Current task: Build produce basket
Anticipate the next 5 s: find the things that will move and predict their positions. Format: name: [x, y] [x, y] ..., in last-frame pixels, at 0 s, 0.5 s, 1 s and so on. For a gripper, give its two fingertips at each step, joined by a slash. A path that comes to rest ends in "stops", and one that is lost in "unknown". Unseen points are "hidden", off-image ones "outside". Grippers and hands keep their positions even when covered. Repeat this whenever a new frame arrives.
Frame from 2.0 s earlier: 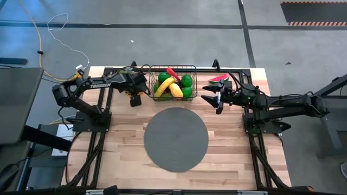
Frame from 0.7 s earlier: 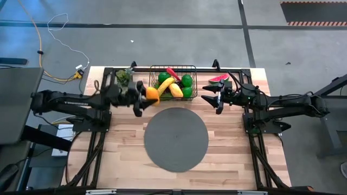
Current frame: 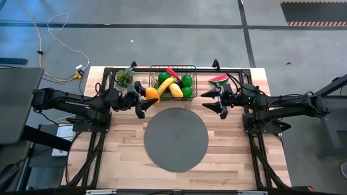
orange mango: [152, 96] [152, 96] [162, 87] [181, 70] [182, 79] [183, 79] [182, 82] stops
robot's left gripper: [157, 92]/[158, 99] [158, 92]/[158, 99] [165, 83]/[168, 90] [181, 69]/[186, 75] [181, 78]/[186, 82] [180, 74]/[186, 80] [175, 59]/[182, 66] [163, 65]/[168, 73] [157, 94]/[158, 103] stops

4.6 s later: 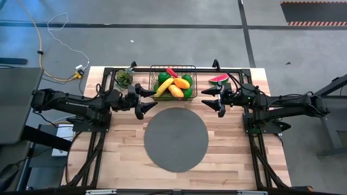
watermelon slice: [219, 80] [219, 80] [219, 80] [219, 80] [218, 80] [217, 79] [216, 79] [215, 80] [214, 80] [215, 86] [215, 89]
robot's right gripper: [201, 100]/[201, 93] [202, 96]/[201, 91] [212, 78]/[219, 79] [219, 77]/[225, 81] [218, 78]/[225, 82] [216, 77]/[221, 83] [215, 77]/[221, 83] [216, 78]/[220, 82] [215, 75]/[220, 78] [222, 76]/[227, 77] [219, 85]/[227, 85]

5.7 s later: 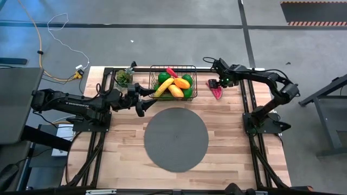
watermelon slice: [215, 89] [215, 89] [215, 89] [215, 89] [215, 89] [215, 89] [215, 89] [216, 89] [215, 78] [213, 90] [210, 97]
robot's right gripper: [214, 87]/[223, 86] [214, 84]/[222, 82] [210, 86]/[220, 84] [212, 86]/[223, 84] [210, 92]/[221, 88] [211, 93]/[221, 89] [213, 92]/[220, 90] [213, 91]/[221, 88] [211, 80]/[218, 77] [208, 90]/[209, 85] [207, 99]/[206, 91]

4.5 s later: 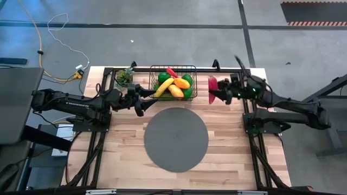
watermelon slice: [213, 90] [210, 97] [210, 97] [203, 87] [184, 79] [174, 85] [171, 89] [169, 90] [168, 91] stops
robot's left gripper: [156, 92]/[158, 100] [158, 90]/[158, 99] [158, 91]/[158, 99] [158, 91]/[158, 99] [155, 86]/[154, 94] stops
robot's right gripper: [208, 90]/[209, 85] [207, 99]/[206, 91] [207, 99]/[206, 92] [201, 90]/[203, 83] [186, 81]/[189, 73] [174, 88]/[175, 79] [172, 92]/[173, 83] [168, 93]/[170, 85] [168, 95]/[169, 86] [170, 94]/[172, 81] [187, 80]/[189, 69]

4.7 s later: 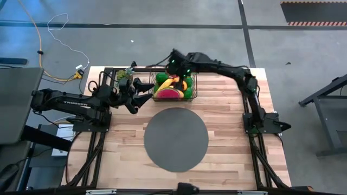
robot's left gripper: [154, 85]/[153, 94] [154, 85]/[153, 94] [154, 83]/[153, 92] [154, 84]/[153, 94] [156, 88]/[155, 97] [158, 95]/[157, 104] [158, 100]/[158, 100] [158, 100]/[158, 100] [158, 100]/[158, 100] [146, 103]/[146, 103] [135, 105]/[135, 105]
robot's right gripper: [174, 86]/[176, 73] [194, 82]/[196, 72] [206, 93]/[204, 84] [209, 88]/[207, 78] [203, 98]/[203, 85] [203, 100]/[203, 87] [203, 100]/[203, 87] [203, 96]/[203, 94] [204, 98]/[204, 98] [206, 98]/[206, 98] [206, 100]/[206, 100]

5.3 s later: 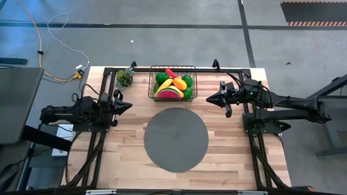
robot's right gripper: [206, 100]/[206, 100] [206, 101]/[206, 101] [208, 103]/[208, 103] [223, 104]/[223, 104] [222, 106]/[222, 106] [218, 106]/[218, 106] [217, 111]/[217, 111] stops

